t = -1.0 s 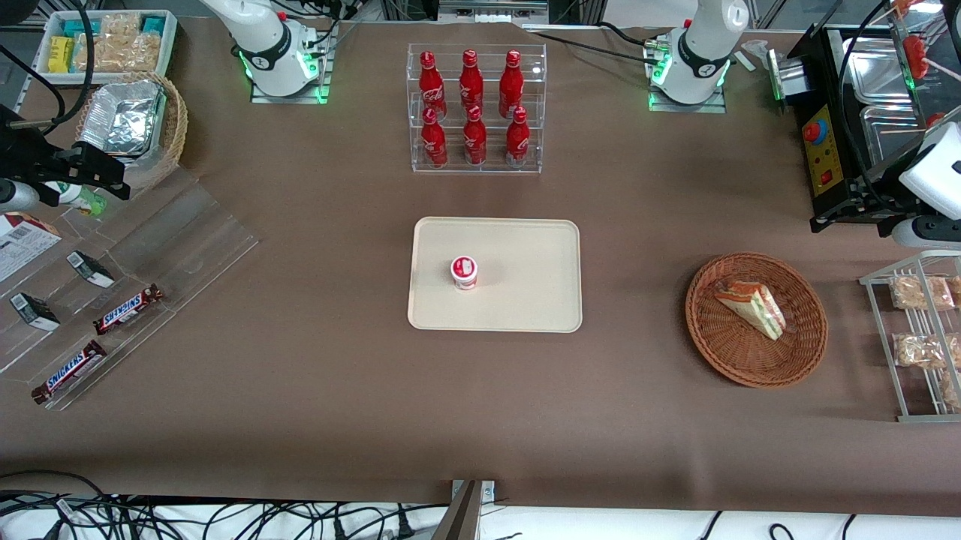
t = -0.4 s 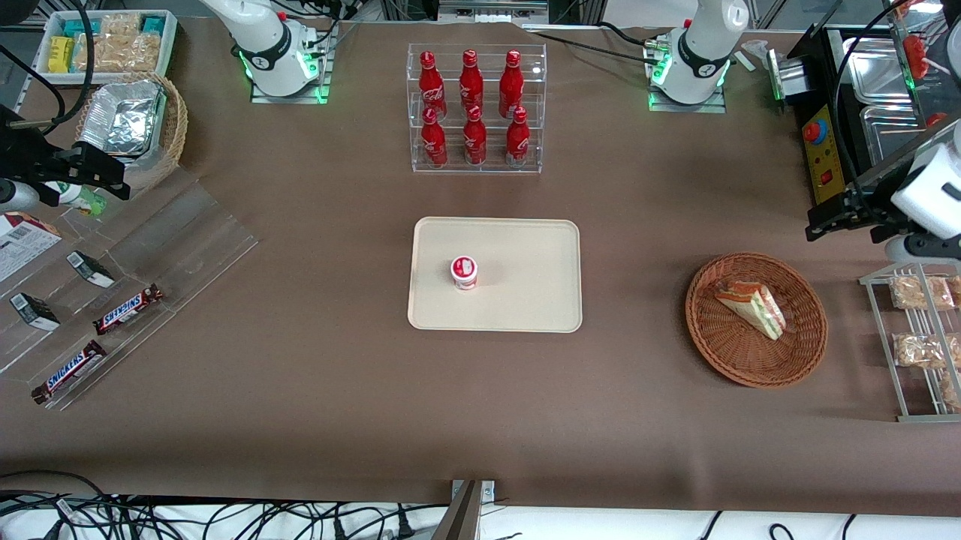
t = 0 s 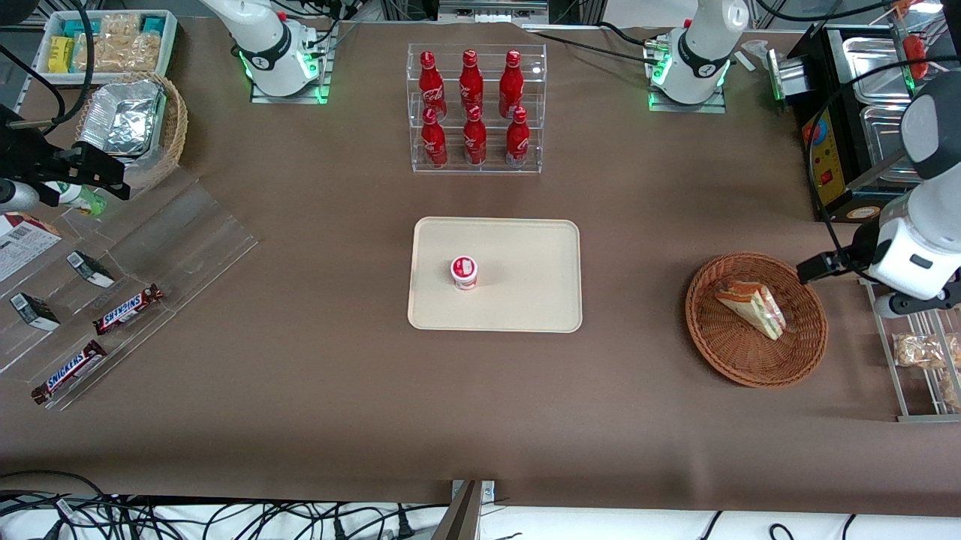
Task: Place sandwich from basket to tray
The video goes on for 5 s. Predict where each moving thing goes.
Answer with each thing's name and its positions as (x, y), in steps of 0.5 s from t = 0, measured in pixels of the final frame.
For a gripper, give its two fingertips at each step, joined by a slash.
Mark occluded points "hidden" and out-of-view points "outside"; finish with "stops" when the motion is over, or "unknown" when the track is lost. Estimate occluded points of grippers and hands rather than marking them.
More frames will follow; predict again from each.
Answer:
wrapped triangular sandwich: (754, 307) (754, 307) (754, 307) (754, 307) (757, 309) (762, 311) (767, 313) (741, 310) (673, 298) (614, 288) (568, 279)
gripper: (803, 278)/(857, 266) (782, 312)/(816, 284) (757, 322)/(785, 293) (748, 323)/(775, 294) (740, 316)/(766, 288) (744, 309)/(755, 298) (761, 310)/(767, 305) (747, 306)/(755, 301) (667, 287)/(676, 284) (609, 271)/(619, 270) (557, 264)/(566, 264)

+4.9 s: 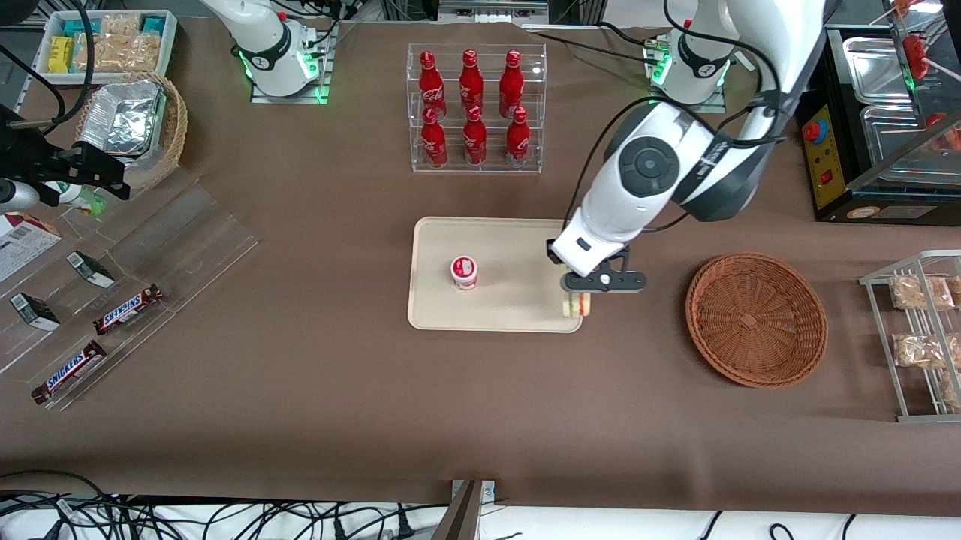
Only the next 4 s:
wrapped triangular sandwich: (575, 280) (550, 276) (544, 272) stops
gripper: (567, 265)/(576, 265) (542, 262)/(550, 261) (537, 260)/(545, 260) (529, 260)/(554, 260) (554, 281)/(600, 273) (624, 298)/(672, 280) (651, 295)/(700, 278) (702, 270)/(757, 261) (765, 218)/(826, 216)

